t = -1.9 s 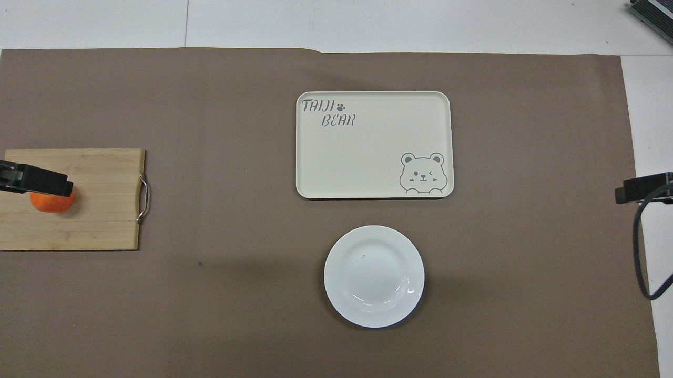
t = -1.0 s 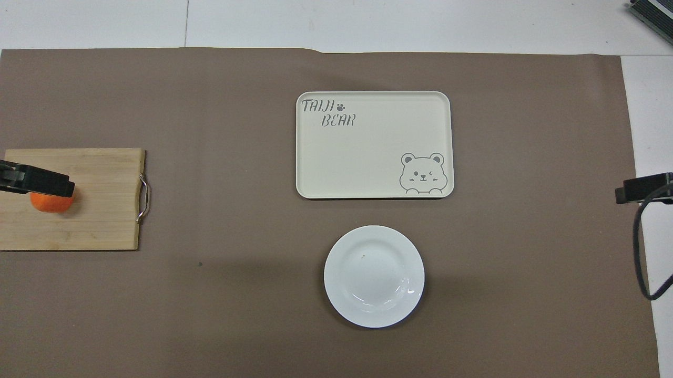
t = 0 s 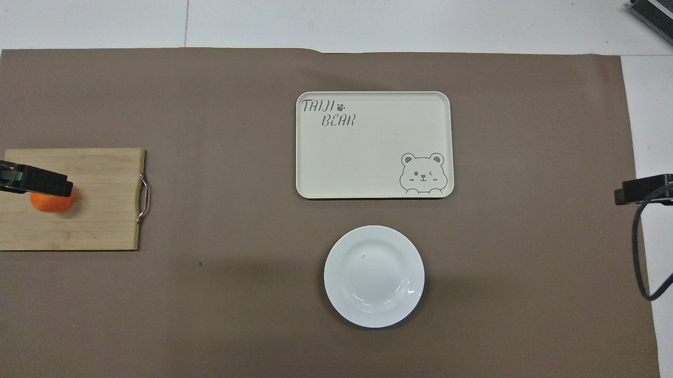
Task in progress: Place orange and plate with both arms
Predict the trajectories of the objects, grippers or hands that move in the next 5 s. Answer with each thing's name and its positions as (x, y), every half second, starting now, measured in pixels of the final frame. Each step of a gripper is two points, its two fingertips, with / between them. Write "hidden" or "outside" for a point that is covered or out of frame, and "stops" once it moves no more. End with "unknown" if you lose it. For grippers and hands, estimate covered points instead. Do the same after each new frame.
orange: (53, 196) (53, 196) (53, 196) (53, 196) (53, 196) (53, 196) (53, 196) (53, 196) (51, 195) (44, 189) (107, 179)
robot's left gripper: (65, 187)/(3, 179) (58, 181)/outside (45, 178)/outside (47, 183)/(2, 178) (55, 180)/(14, 176) (60, 178)/(21, 176) (72, 183)/(36, 181) (71, 188)/(35, 187) (68, 192)/(39, 192) (60, 185)/(30, 183) (116, 173)/(86, 165)

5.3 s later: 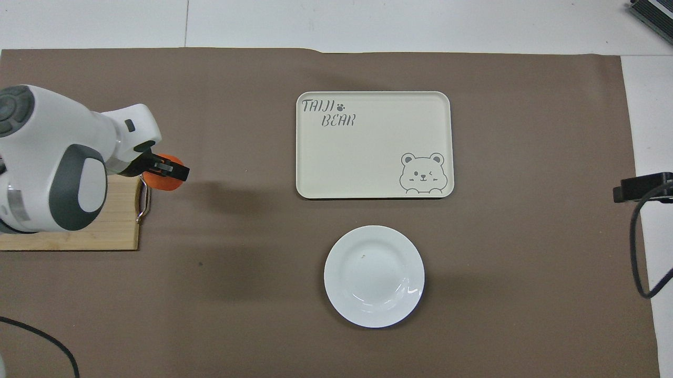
orange: (163, 173) (284, 209) hidden hidden hidden (370, 276) (370, 276) (370, 276) (366, 276) (361, 276) (363, 268)
robot's left gripper: (187, 173)/(157, 164) (312, 206)/(281, 196) (372, 254)/(342, 242) (389, 275)/(358, 263) (386, 266)/(348, 253) (305, 208)/(264, 199) (178, 169)/(133, 157) (112, 157)/(55, 144) (85, 154)/(27, 144) (90, 173)/(34, 163) (89, 175)/(31, 169)
robot's right gripper: outside/(620, 195) outside/(616, 197) (652, 201)/(597, 207) (580, 198)/(536, 204) (516, 210)/(480, 214) (466, 223)/(434, 226) (435, 240)/(404, 243) (424, 259)/(394, 264) (412, 267)/(396, 269) (407, 267)/(400, 269) (409, 257)/(405, 258)

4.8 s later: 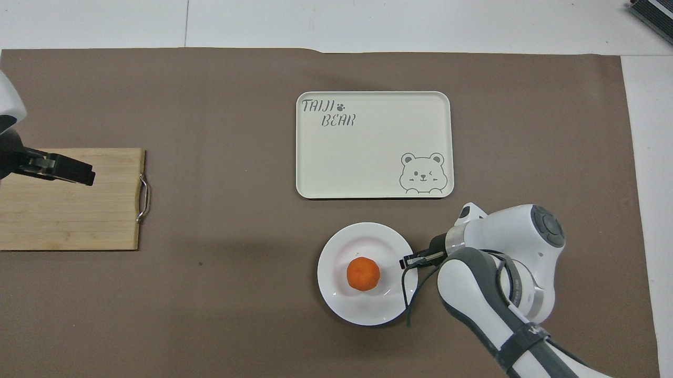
orange: (363, 274) (363, 262) (350, 246) (339, 226) (341, 190) (354, 122) (349, 129) (352, 145) stops
white round plate: (368, 274) (372, 261) (375, 252) (368, 228) (368, 193) (371, 140) (368, 143) (375, 150) stops
robot's right gripper: (408, 262)/(403, 263) (412, 252)/(409, 253) (414, 241)/(412, 241) (410, 224)/(408, 225) (412, 188)/(410, 188) (410, 145)/(409, 144) (405, 147)/(404, 145) (416, 151)/(415, 150) (412, 151)/(410, 151) (427, 148)/(412, 145) (477, 136)/(446, 137)

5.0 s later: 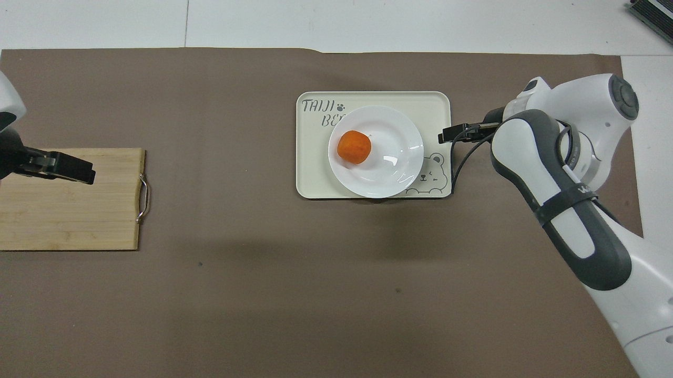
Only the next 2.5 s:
robot's right gripper: (473, 137)/(443, 138) (541, 152)/(501, 143) (627, 179)/(578, 165) (672, 191)/(613, 180) outside/(631, 191) outside/(617, 201)

